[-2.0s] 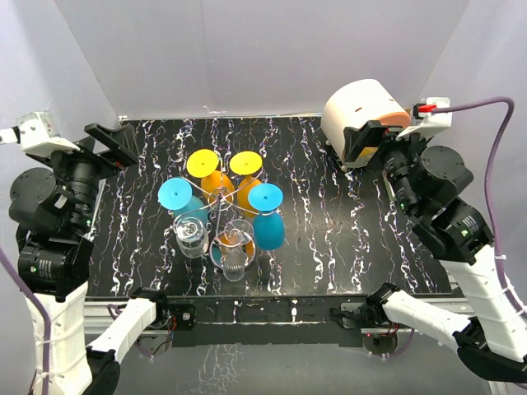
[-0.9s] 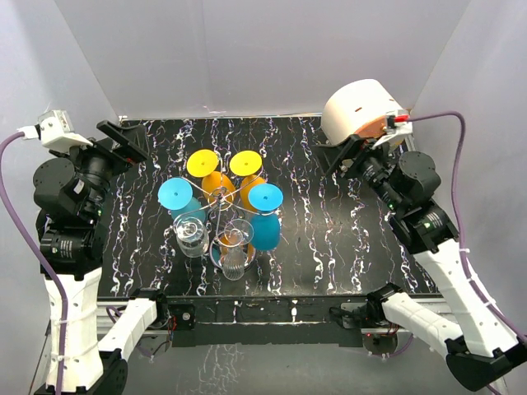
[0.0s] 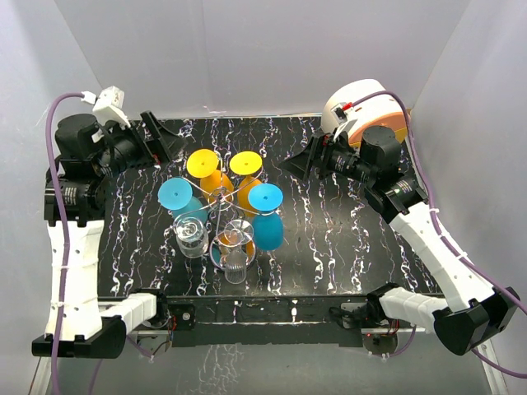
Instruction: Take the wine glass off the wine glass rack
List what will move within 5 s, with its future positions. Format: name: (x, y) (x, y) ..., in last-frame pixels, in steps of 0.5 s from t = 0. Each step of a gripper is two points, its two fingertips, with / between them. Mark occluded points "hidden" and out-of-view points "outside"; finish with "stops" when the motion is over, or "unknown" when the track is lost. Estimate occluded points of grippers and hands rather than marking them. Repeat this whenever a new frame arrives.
orange plastic wine glass: (212, 179) (212, 179) (212, 179) (212, 179) (210, 179) (204, 179) (205, 175) (202, 173) (205, 172) (209, 172) (213, 171)
robot's left gripper: (159, 147)/(185, 141) (177, 160)/(193, 151) (188, 165)/(198, 159) (191, 165)/(197, 161) (193, 164)/(196, 162) (195, 159)/(195, 159) (197, 155)/(197, 155) (193, 152)/(193, 152) (197, 147)/(197, 147) (200, 148)/(200, 148) (203, 153)/(203, 153)

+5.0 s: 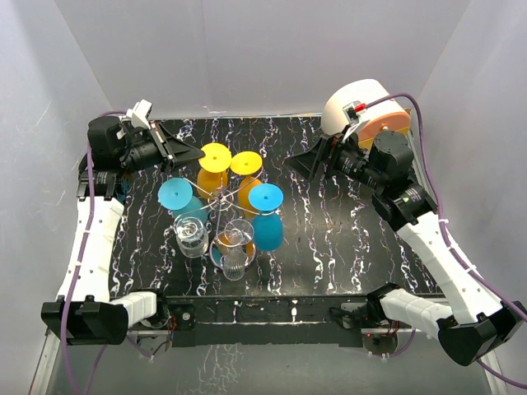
orange plastic wine glass: (213, 171) (210, 177) (202, 179) (180, 158) (193, 88) (220, 74) (225, 90) (246, 99) (292, 88) (297, 134) (308, 165)
robot's left gripper: (203, 154)/(203, 153) (202, 160)/(202, 160) (195, 161)/(195, 160) (178, 144)/(178, 144) (180, 64)/(180, 64) (185, 63)/(185, 63) (179, 79)/(179, 79) (190, 90)/(180, 86) (178, 102)/(176, 86) (146, 132)/(171, 114) (128, 143)/(156, 123)
robot's right gripper: (286, 158)/(306, 150) (285, 158)/(305, 150) (285, 159)/(305, 150) (285, 158)/(305, 150) (281, 133)/(302, 129) (274, 95)/(282, 93) (252, 100)/(248, 99) (257, 104)/(256, 104) (303, 82)/(304, 82) (287, 134)/(288, 134) (300, 164)/(301, 164)

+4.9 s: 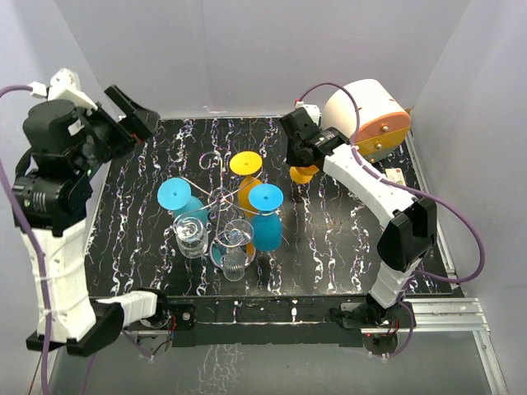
orange plastic wine glass: (305, 165) (328, 165) (319, 167) stops
light blue plastic wine glass: (184, 206) (184, 206) (184, 206) (184, 206) (184, 206) (184, 206) (183, 206) (179, 210) (174, 207) (173, 198) (184, 191)
robot's left gripper: (127, 134)/(157, 115) (147, 158)/(170, 141) (151, 160)/(175, 144) (138, 179)/(167, 162) (128, 216)/(149, 197) (164, 212)/(171, 195) (171, 199)/(172, 191) (171, 197)/(171, 195) (168, 191)/(168, 191) (166, 183)/(166, 183) (178, 177)/(178, 177)
robot's right gripper: (295, 161)/(296, 161) (315, 159)/(316, 159) (307, 166)/(308, 166) (307, 168)/(309, 167) (293, 142)/(313, 141) (300, 124)/(329, 121) (312, 113)/(343, 109) stops

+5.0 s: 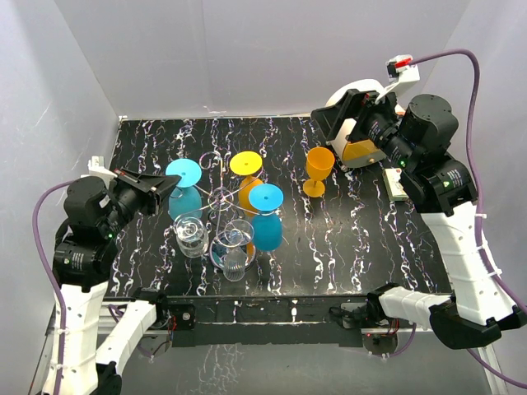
light blue plastic wine glass: (184, 191) (184, 202) (162, 213) (129, 157) (136, 105) (166, 90) (174, 94) (175, 96) (178, 99) (197, 105) (269, 93)
robot's left gripper: (179, 177)/(179, 177) (180, 188)/(180, 188) (158, 199)/(158, 199) (112, 172)/(112, 172) (122, 100)/(122, 100) (136, 101)/(135, 101) (139, 103)/(139, 103) (138, 105)/(138, 105) (139, 107)/(139, 107) (142, 115)/(142, 115) (164, 142)/(136, 127)
robot's right gripper: (314, 111)/(345, 107) (314, 110)/(345, 105) (312, 111)/(343, 106) (306, 110)/(335, 105) (291, 96)/(307, 91) (247, 103)/(242, 103) (233, 95)/(221, 93) (236, 103)/(227, 101) (223, 95)/(216, 94) (235, 96)/(234, 96) (288, 97)/(288, 97)

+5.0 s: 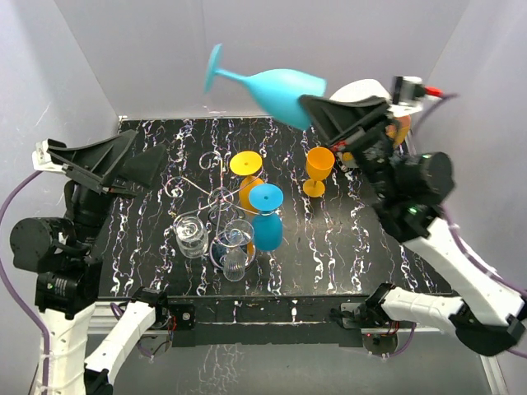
light blue plastic wine glass: (273, 92) (377, 146) (371, 179) (357, 177) (351, 178) stops
robot's left gripper: (163, 143)/(136, 129) (128, 164)/(121, 152) (133, 184)/(137, 168) (130, 200)/(136, 184) (136, 211)/(150, 193) (139, 215)/(155, 197) (146, 218)/(163, 201) (158, 221)/(177, 211) (165, 250)/(174, 240) (156, 242)/(170, 225) (158, 170)/(181, 156)
robot's right gripper: (301, 94)/(300, 94) (374, 144)/(376, 144) (355, 179)/(357, 179) (353, 164)/(354, 164) (345, 168)/(346, 168) (342, 168)/(348, 170) (339, 152)/(364, 160) (321, 160)/(345, 166) (334, 167)/(353, 174) (309, 165)/(327, 157) (293, 154)/(310, 151)

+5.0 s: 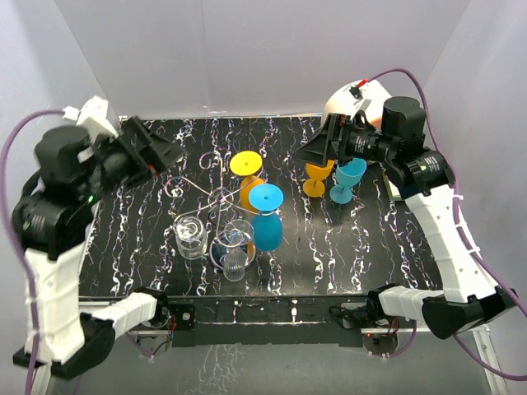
orange plastic wine glass: (250, 182) (250, 182) (250, 182) (250, 182) (251, 177) (251, 180) (255, 178) (262, 178) (259, 184) (246, 185) (240, 173)
robot's left gripper: (160, 163)/(184, 149) (177, 140)/(203, 126) (164, 154)/(189, 141) (164, 166)/(188, 152) (165, 168)/(188, 153) (164, 169)/(187, 155) (163, 174)/(186, 159) stops
robot's right gripper: (292, 154)/(309, 152) (276, 151)/(289, 157) (254, 156)/(264, 163) (248, 154)/(253, 157) (247, 151)/(249, 153) (246, 154)/(247, 155) (255, 147)/(255, 147) (263, 147)/(263, 147) (261, 153)/(261, 154) (245, 156)/(245, 156) (241, 138)/(242, 139)

